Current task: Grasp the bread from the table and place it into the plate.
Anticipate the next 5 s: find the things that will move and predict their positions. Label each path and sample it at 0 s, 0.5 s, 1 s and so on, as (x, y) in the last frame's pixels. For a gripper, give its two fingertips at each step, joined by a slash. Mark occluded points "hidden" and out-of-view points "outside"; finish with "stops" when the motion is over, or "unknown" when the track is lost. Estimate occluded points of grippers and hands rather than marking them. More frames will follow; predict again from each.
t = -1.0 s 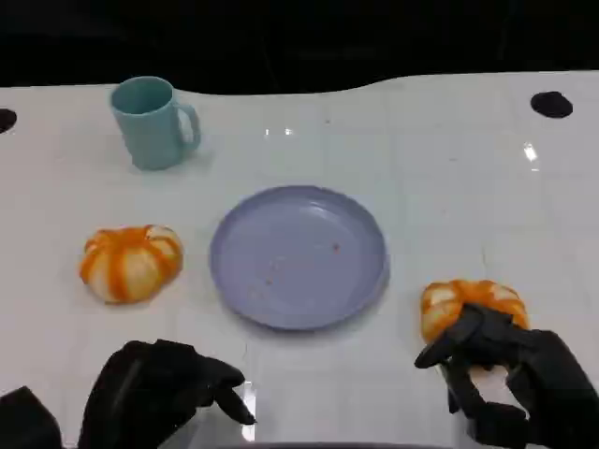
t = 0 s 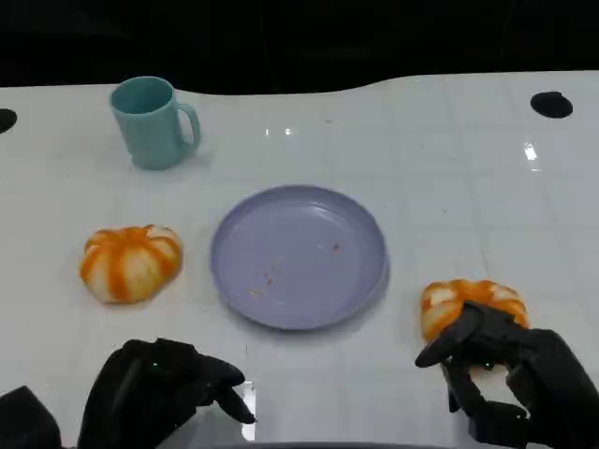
orange striped bread: (473, 324) (473, 324) (473, 324) (472, 323) (467, 319) (463, 313) (461, 306) (449, 283) (436, 248) (408, 226) (349, 238)
left gripper: (255, 422)/(244, 379) (254, 421)/(244, 379) (257, 420)/(247, 378) (261, 420)/(250, 378) (267, 422)/(255, 379) (267, 421)/(255, 377) (269, 425)/(258, 381) (271, 428)/(260, 383) (272, 427)/(261, 382) (273, 426)/(262, 381) (273, 430)/(263, 387)
right gripper: (444, 362)/(416, 363) (437, 349)/(413, 318) (458, 369)/(424, 305) (478, 388)/(434, 293) (471, 378)/(430, 292) (462, 366)/(425, 282) (453, 346)/(422, 280) (440, 320)/(413, 264) (426, 288)/(404, 234) (398, 268)/(380, 216) (346, 280)/(320, 228)

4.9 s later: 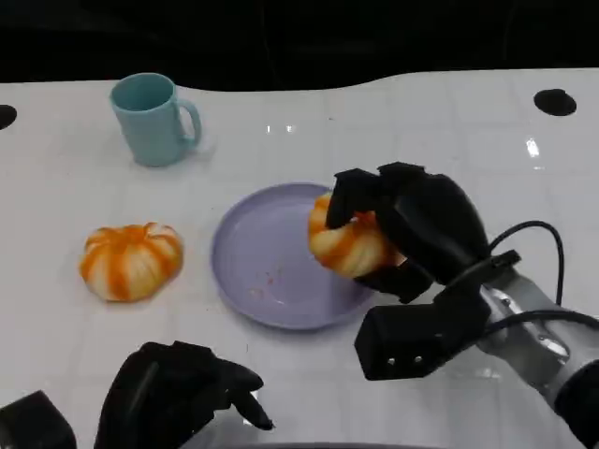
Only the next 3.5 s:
orange striped bread: (358, 235) (325, 246) (297, 268) (297, 278) stops
right gripper: (354, 279)/(329, 226) (323, 285)/(293, 232) (306, 273)/(274, 195) (310, 276)/(280, 185) (342, 300)/(313, 239) (411, 341)/(381, 341) (453, 378)/(427, 379) (453, 368)/(430, 369)

